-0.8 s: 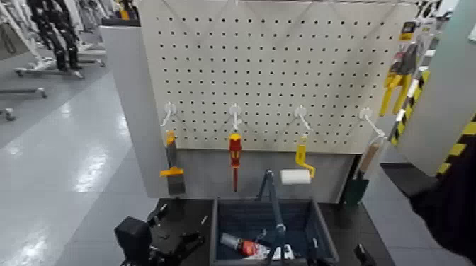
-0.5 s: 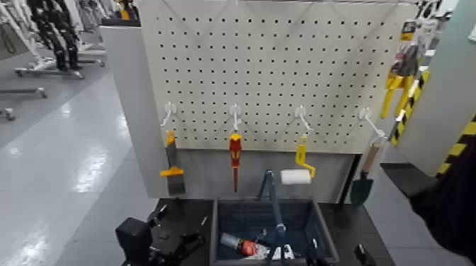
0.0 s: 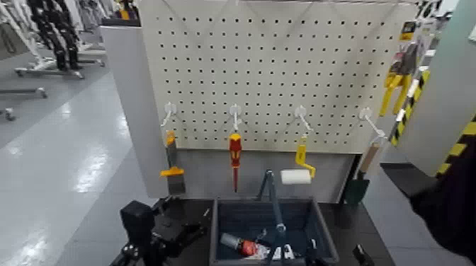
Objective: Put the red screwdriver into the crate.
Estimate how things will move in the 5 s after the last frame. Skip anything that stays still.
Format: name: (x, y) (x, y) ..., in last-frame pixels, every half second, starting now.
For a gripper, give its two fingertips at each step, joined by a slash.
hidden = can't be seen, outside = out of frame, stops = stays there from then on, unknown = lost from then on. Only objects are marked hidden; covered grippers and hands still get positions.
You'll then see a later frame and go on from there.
red screwdriver: (235, 160) (235, 160) (235, 160) (235, 160) (235, 160) (235, 160) (237, 161) (236, 160) (235, 160) (234, 168) (241, 186)
robot's left gripper: (172, 202)/(209, 215) (184, 180)/(217, 196) (202, 165)/(230, 184) (212, 151)/(237, 172) (222, 145)/(243, 166) (233, 145)/(249, 161) (242, 149)/(247, 153) (242, 149)/(245, 151) (241, 149)/(245, 152) (239, 155)/(243, 158) (246, 173)/(250, 175)

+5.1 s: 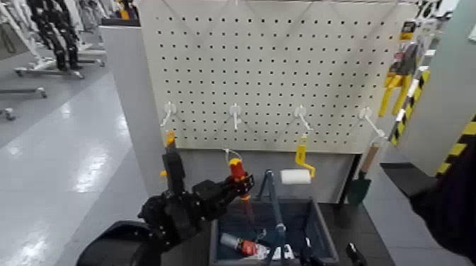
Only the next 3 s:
red screwdriver: (243, 190) (247, 209) (258, 220) (276, 231) (289, 238) stops
robot's left gripper: (248, 177)/(251, 179) (249, 196)/(252, 197) (255, 205)/(264, 205) (239, 196)/(259, 195) (207, 176)/(235, 183) (177, 187)/(211, 196) (169, 207)/(203, 218)

